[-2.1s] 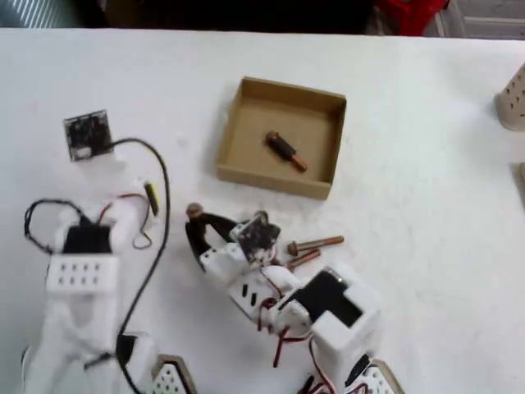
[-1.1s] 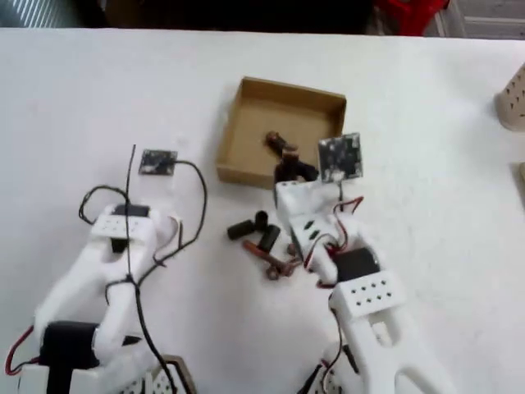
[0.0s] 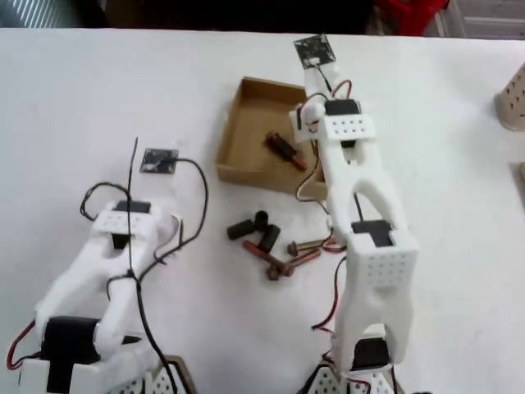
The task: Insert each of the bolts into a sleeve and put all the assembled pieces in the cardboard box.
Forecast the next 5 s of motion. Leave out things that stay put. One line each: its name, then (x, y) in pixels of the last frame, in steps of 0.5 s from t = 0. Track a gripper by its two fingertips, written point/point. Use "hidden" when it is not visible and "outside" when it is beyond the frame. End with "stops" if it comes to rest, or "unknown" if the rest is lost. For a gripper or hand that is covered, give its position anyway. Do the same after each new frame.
black sleeve: (261, 220) (261, 220) (261, 220) (261, 220) (261, 220) (261, 220) (246, 218) hidden hidden hidden hidden
right gripper: (308, 139)/(322, 135) (312, 143)/(333, 138) (317, 147)/(345, 140) (320, 195)/(349, 185) (296, 235)/(325, 225) (271, 242)/(295, 227) (256, 235)/(278, 218) (251, 242)/(270, 221) (245, 249)/(262, 225) (242, 235)/(254, 209) (241, 232)/(250, 207)

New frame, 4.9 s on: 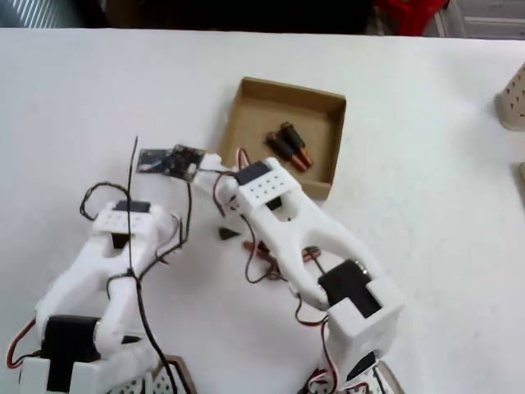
black sleeve: hidden hidden hidden hidden hidden hidden hidden (369, 234) (389, 238) stops
copper bolt: (316, 245) (316, 245) (316, 245) (316, 245) (316, 245) (316, 245) (316, 245) (316, 245) (316, 245) (315, 239) (312, 228)
left gripper: (161, 247)/(168, 247) (161, 247)/(168, 247) (161, 247)/(168, 247) (161, 247)/(168, 247) (161, 247)/(168, 247) (161, 247)/(168, 247) (175, 250)/(183, 251) (215, 254)/(224, 256) (270, 256)/(281, 261) (290, 252)/(306, 260) (284, 237)/(312, 247)
right gripper: (240, 232)/(250, 207) (241, 231)/(249, 206) (242, 227)/(248, 206) (242, 223)/(247, 207) (248, 216)/(252, 202) (289, 205)/(299, 195) (333, 222)/(345, 215) (363, 236)/(377, 231) (383, 239)/(397, 235) stops

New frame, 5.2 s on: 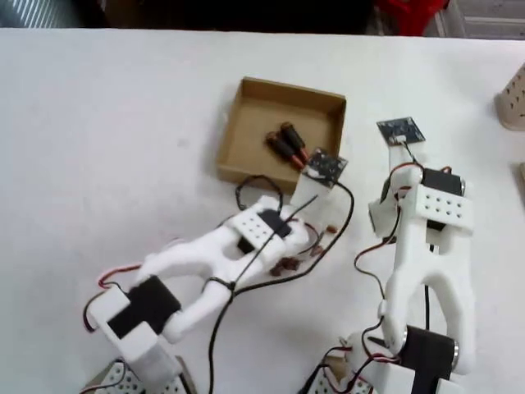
black sleeve: (389, 237) (389, 237) (384, 237) (379, 237) (374, 237) (374, 237) (361, 241) (340, 243) (324, 235) hidden (237, 198)
copper bolt: (311, 225) hidden hidden hidden (316, 212) (301, 219) hidden hidden (234, 219) (200, 197) (178, 182)
black sleeve: hidden hidden hidden hidden (268, 238) (268, 238) (266, 243) (258, 248) (240, 241) stops
copper bolt: (274, 255) (274, 255) (274, 255) (274, 255) (274, 255) (274, 255) (273, 260) (270, 262) (262, 250) stops
left gripper: (283, 231)/(316, 242) (281, 228)/(336, 231) (281, 224)/(333, 225) (282, 221)/(331, 219) (283, 217)/(329, 213) (293, 216)/(309, 213) (286, 220)/(298, 220) (270, 224)/(282, 225) (229, 216)/(240, 216) (194, 196)/(206, 195) (173, 182)/(184, 179)
right gripper: (382, 238)/(396, 234) (382, 238)/(396, 234) (377, 238)/(391, 234) (372, 238)/(386, 234) (367, 238)/(381, 234) (367, 238)/(381, 234) (353, 242)/(368, 238) (333, 244)/(348, 240) (313, 233)/(328, 230) (292, 222)/(306, 218) (248, 208)/(262, 202)

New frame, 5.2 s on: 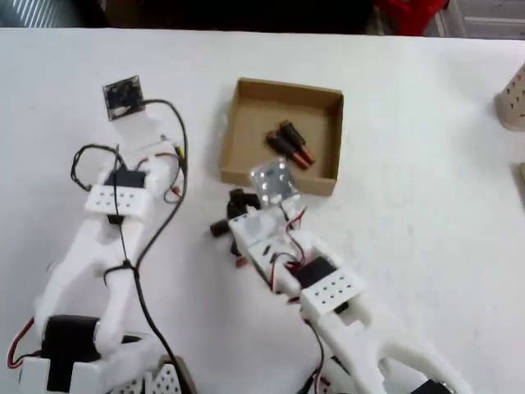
black sleeve: (237, 198) (211, 193) (203, 192) (201, 196) (199, 201) (196, 205) hidden hidden hidden hidden hidden
copper bolt: (170, 176) (167, 168) (162, 160) (160, 154) (159, 150) (160, 141) (169, 143) (176, 150) (178, 154) (179, 157) (185, 166)
left gripper: (164, 176)/(176, 173) (161, 167)/(172, 164) (156, 157)/(167, 152) (154, 150)/(165, 146) (153, 144)/(164, 141) (155, 137)/(166, 136) (165, 142)/(176, 141) (172, 150)/(184, 151) (174, 154)/(185, 155) (175, 157)/(186, 158) (180, 167)/(191, 168)
right gripper: (231, 203)/(244, 196) (206, 198)/(218, 190) (198, 197)/(211, 189) (196, 201)/(208, 192) (193, 205)/(205, 195) (190, 209)/(202, 199) stops

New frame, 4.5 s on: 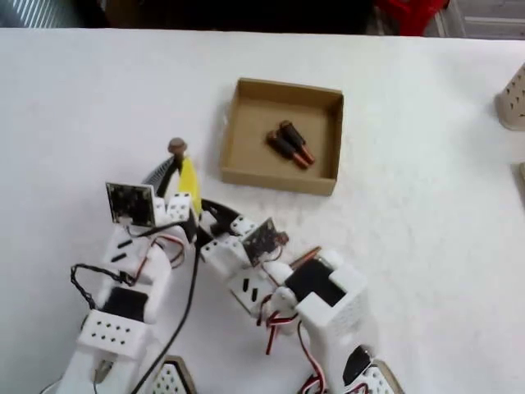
black sleeve: hidden hidden hidden hidden hidden hidden hidden hidden (199, 213) hidden (210, 207)
copper bolt: (179, 157) (185, 166) (184, 167) (186, 169) (188, 169) (191, 173) (193, 183) (194, 196) (198, 207) (199, 210) (209, 204)
left gripper: (175, 157)/(186, 158) (180, 167)/(191, 168) (180, 168)/(191, 169) (181, 169)/(192, 170) (183, 169)/(194, 171) (186, 173)/(197, 175) (188, 183)/(199, 185) (186, 195)/(203, 197) (175, 192)/(218, 198) (152, 183)/(192, 188) (143, 200)/(154, 198)
right gripper: (189, 211)/(201, 202) (189, 212)/(202, 203) (189, 212)/(202, 203) (190, 213)/(202, 204) (190, 213)/(203, 204) (192, 215)/(205, 206) (193, 216)/(206, 208) (193, 217)/(205, 209) (193, 217)/(205, 208) (194, 217)/(206, 208) (203, 210)/(216, 202)

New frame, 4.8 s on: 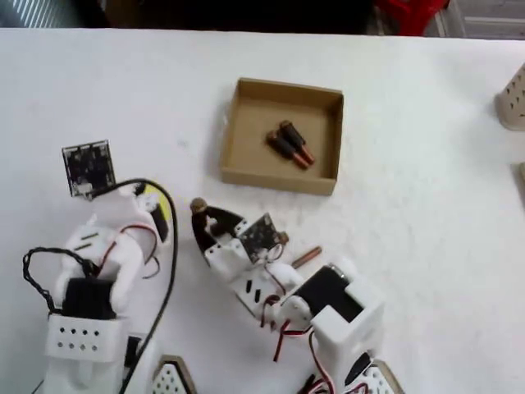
black sleeve: (200, 213) (224, 198) (266, 169) (312, 142) hidden hidden hidden hidden hidden (314, 142) (314, 142)
copper bolt: (199, 210) (223, 195) (266, 166) (312, 141) (328, 137) (322, 141) (318, 146) stops
left gripper: (138, 187)/(149, 185) (152, 219)/(162, 218) (159, 232)/(167, 232) (159, 233)/(167, 233) (159, 233)/(167, 233) (159, 233)/(167, 233) (159, 233)/(167, 233) (158, 233)/(166, 233) (156, 233)/(164, 233) (154, 233)/(162, 233) (124, 228)/(132, 226)
right gripper: (194, 217)/(206, 209) (217, 200)/(231, 193) (258, 172)/(273, 167) (304, 143)/(319, 140) (320, 136)/(335, 132) (315, 138)/(329, 134) (310, 148)/(333, 141) (294, 184)/(316, 169) (270, 235)/(282, 212) (245, 286)/(249, 255) (238, 284)/(242, 252)

